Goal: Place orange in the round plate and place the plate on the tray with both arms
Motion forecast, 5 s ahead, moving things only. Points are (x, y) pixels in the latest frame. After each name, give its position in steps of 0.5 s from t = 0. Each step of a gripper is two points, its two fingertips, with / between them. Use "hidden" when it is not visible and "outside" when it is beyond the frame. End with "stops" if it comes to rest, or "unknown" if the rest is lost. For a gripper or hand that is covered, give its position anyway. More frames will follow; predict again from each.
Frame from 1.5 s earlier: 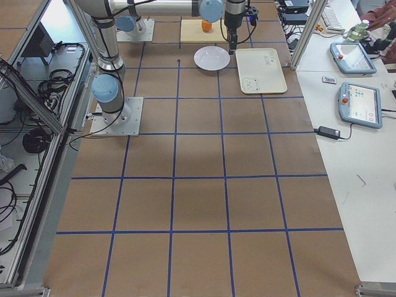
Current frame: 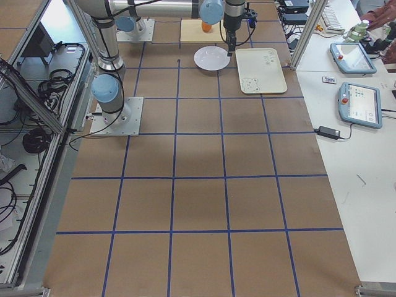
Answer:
orange: (207, 26) (207, 26) (207, 26) (207, 26) (207, 26) (207, 26) (207, 30) (209, 37) (210, 45) (210, 54) hidden
left gripper: outside outside outside (207, 23)/(207, 17) (207, 25)/(207, 19) (207, 27)/(207, 21) (208, 32)/(208, 26) (210, 40)/(209, 33) (212, 48)/(211, 41) (213, 56)/(211, 50) outside
right gripper: (230, 56)/(230, 51) (230, 57)/(230, 52) (230, 57)/(230, 52) (230, 57)/(230, 52) (230, 57)/(230, 52) (230, 57)/(230, 52) (230, 57)/(230, 52) (230, 57)/(230, 52) (230, 57)/(230, 52) (230, 59)/(230, 54) (230, 65)/(229, 60)

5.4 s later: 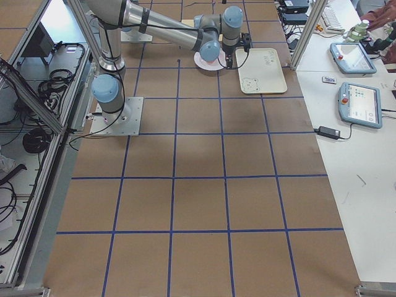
white round plate: (212, 58) (212, 58) (212, 58) (212, 58) (213, 58) (223, 55) (233, 53) (243, 56) (252, 62) (261, 67) (261, 68)
right gripper: (229, 69)/(228, 64) (223, 70)/(223, 65) (217, 71)/(217, 67) (212, 72)/(212, 68) (211, 70)/(211, 68) (220, 68)/(220, 65) (228, 65)/(228, 63) (237, 68)/(237, 65) (247, 74)/(247, 71) (256, 78)/(256, 75) (256, 76)/(256, 71)

